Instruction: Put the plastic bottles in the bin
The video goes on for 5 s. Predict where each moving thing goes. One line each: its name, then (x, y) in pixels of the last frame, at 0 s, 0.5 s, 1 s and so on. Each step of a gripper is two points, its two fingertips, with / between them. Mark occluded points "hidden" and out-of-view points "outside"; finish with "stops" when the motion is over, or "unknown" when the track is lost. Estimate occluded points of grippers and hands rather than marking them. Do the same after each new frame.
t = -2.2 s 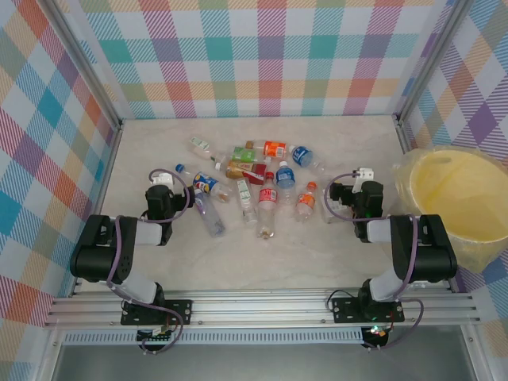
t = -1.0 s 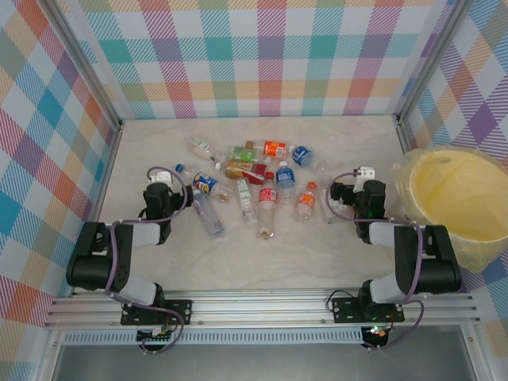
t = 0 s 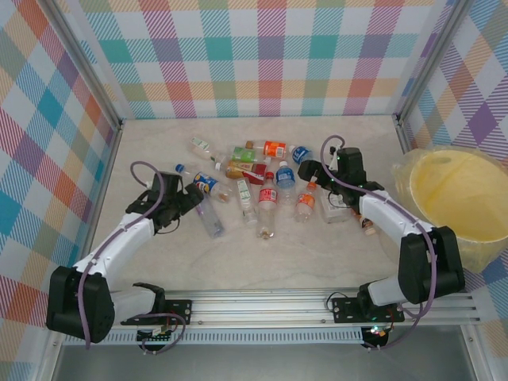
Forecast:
clear bluish water bottle: (208, 214) (207, 216) (206, 212) (205, 206) (227, 175) (263, 163) (280, 161) (289, 159) hidden hidden hidden
robot's left gripper: (173, 212)/(196, 195) (193, 222)/(217, 208) (199, 234)/(221, 225) (202, 225)/(214, 221) (226, 196)/(237, 194) (268, 182)/(276, 184) (278, 184)/(285, 186) (281, 183)/(291, 186) (265, 175)/(283, 179) (244, 171)/(268, 171) (241, 174)/(265, 172)
robot's right gripper: (302, 168)/(324, 176) (298, 167)/(320, 176) (300, 168)/(323, 176) (300, 165)/(323, 173) (290, 155)/(308, 161) (287, 139)/(301, 146) (280, 144)/(290, 152) (282, 146)/(290, 151) (320, 123)/(332, 127) (417, 100)/(438, 105) (473, 138)/(496, 147)

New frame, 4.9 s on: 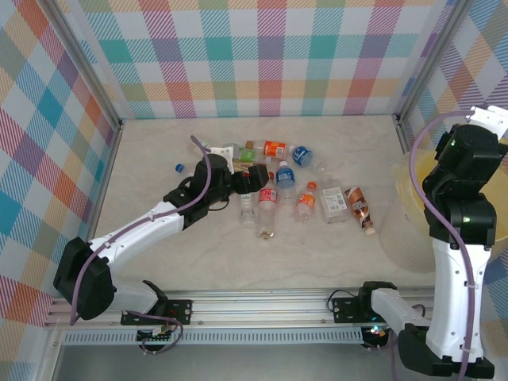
brown coffee bottle: (360, 210) (360, 210) (360, 210) (360, 210) (360, 210) (360, 210) (360, 210) (360, 210) (357, 212) (354, 212) (353, 196)
clear square bottle with white label: (333, 200) (333, 200) (333, 200) (333, 200) (333, 200) (333, 200) (333, 200) (333, 200) (330, 199) (325, 198) (322, 198)
robot's left gripper: (242, 173)/(266, 171) (239, 178)/(263, 174) (238, 180)/(263, 175) (233, 180)/(258, 174) (213, 185)/(238, 172) (202, 195)/(225, 180) (201, 197)/(224, 181) stops
robot's right gripper: (472, 129)/(496, 138) (454, 166)/(472, 174) (426, 166)/(447, 176) (422, 158)/(453, 176) (385, 129)/(417, 144) (332, 149)/(362, 152) (345, 181)/(364, 179) (350, 193)/(367, 189) (344, 195)/(364, 192) (343, 208)/(362, 207) (339, 196)/(354, 197)

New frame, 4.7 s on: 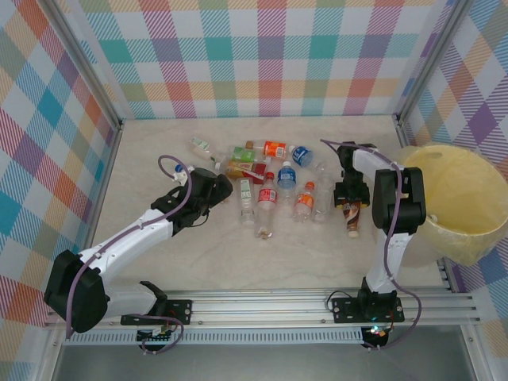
brown coffee bottle: (352, 212) (354, 185) (359, 155) (401, 135) (441, 163) (442, 192) (432, 198) hidden hidden hidden hidden
robot's left gripper: (199, 199)/(222, 183) (200, 199)/(223, 184) (200, 201)/(223, 184) (201, 201)/(224, 185) (204, 200)/(226, 184) (209, 197)/(232, 181) (204, 199)/(227, 182) (197, 202)/(219, 184) (195, 209)/(216, 190) (192, 211)/(212, 192) (198, 208)/(218, 189)
robot's right gripper: (342, 207)/(359, 207) (341, 186)/(356, 187) (351, 140)/(368, 142) (393, 110)/(411, 114) (451, 132)/(470, 141) (446, 181)/(463, 190) (432, 190)/(450, 200) (423, 190)/(447, 205) (425, 163)/(455, 186) (391, 138)/(419, 156) (313, 140)/(339, 143)

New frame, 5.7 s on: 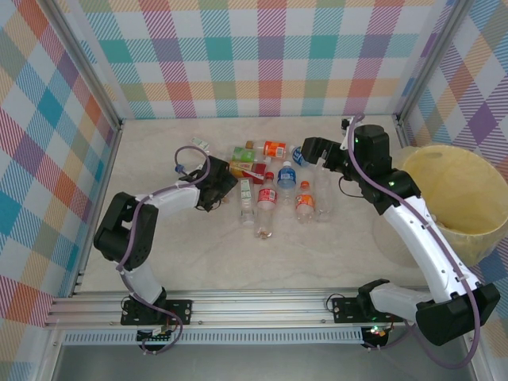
Pepsi bottle with blue cap: (206, 183) (212, 173) (218, 162) (224, 151) (275, 148) (286, 151) (296, 154) (303, 151) (372, 136) (415, 146) (442, 172)
robot's left gripper: (212, 199)/(230, 182) (217, 198)/(229, 186) (215, 194)/(227, 184) (229, 176)/(243, 174) (272, 179)/(280, 183) (289, 183)/(295, 189) (291, 184)/(296, 190) (286, 180)/(299, 190) (271, 170)/(291, 177) (235, 172)/(262, 168) (227, 178)/(253, 170)
robot's right gripper: (306, 144)/(331, 151) (305, 147)/(332, 154) (301, 155)/(326, 159) (299, 145)/(319, 152) (282, 141)/(295, 151) (284, 133)/(296, 141) (289, 137)/(299, 143) (295, 131)/(306, 136) (364, 117)/(383, 121) (422, 107)/(444, 112) (465, 144)/(488, 153)

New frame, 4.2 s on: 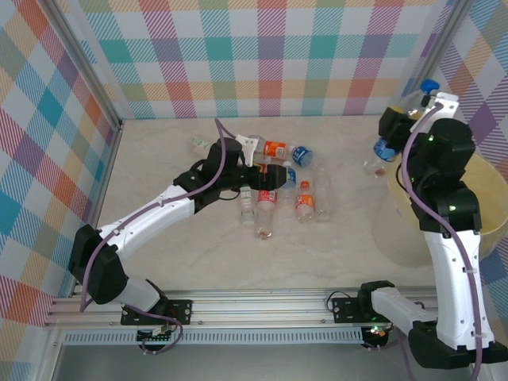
Pepsi bottle with blue cap: (399, 130) (426, 156) (452, 183) hidden hidden (433, 208) hidden (430, 213) stops
robot's left gripper: (262, 168)/(285, 172) (227, 174)/(254, 167) (227, 181)/(253, 172) (225, 181)/(251, 171) (224, 181)/(249, 170) (220, 189)/(245, 177) (215, 192)/(239, 179) (213, 193)/(237, 180) (210, 198)/(234, 185) stops
robot's right gripper: (392, 108)/(413, 113) (435, 119)/(458, 125) (467, 161)/(490, 169) (460, 181)/(485, 191) (451, 175)/(481, 189) (416, 139)/(447, 154) (318, 139)/(350, 138) (308, 166)/(338, 166) (310, 195)/(338, 198) (313, 198)/(333, 201) (315, 199)/(330, 200)

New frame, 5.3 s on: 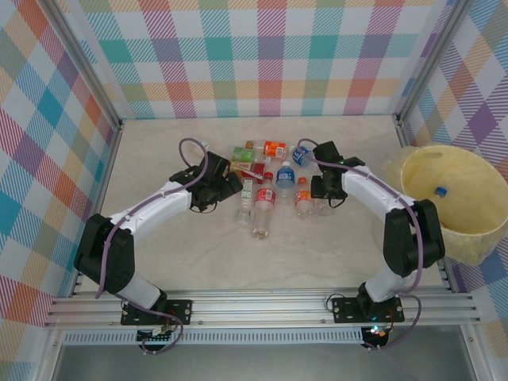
clear square bottle with white label: (322, 191) (331, 167) (361, 136) (383, 150) (404, 165) (425, 179) (420, 188) (418, 193) (418, 197) hidden hidden
robot's left gripper: (209, 199)/(234, 186) (216, 197)/(240, 184) (217, 197)/(241, 183) (217, 197)/(241, 183) (219, 198)/(242, 184) (221, 200)/(244, 187) (224, 199)/(247, 186) (226, 198)/(249, 187) (229, 206)/(255, 204) (235, 211)/(251, 212) (238, 216)/(251, 218)
robot's right gripper: (318, 193)/(331, 193) (325, 165)/(340, 165) (357, 130)/(374, 130) (420, 127)/(439, 131) (443, 160)/(460, 169) (422, 175)/(436, 184) (417, 168)/(436, 181) (423, 160)/(449, 178) (394, 138)/(419, 153) (353, 139)/(376, 147) (306, 148)/(332, 152)

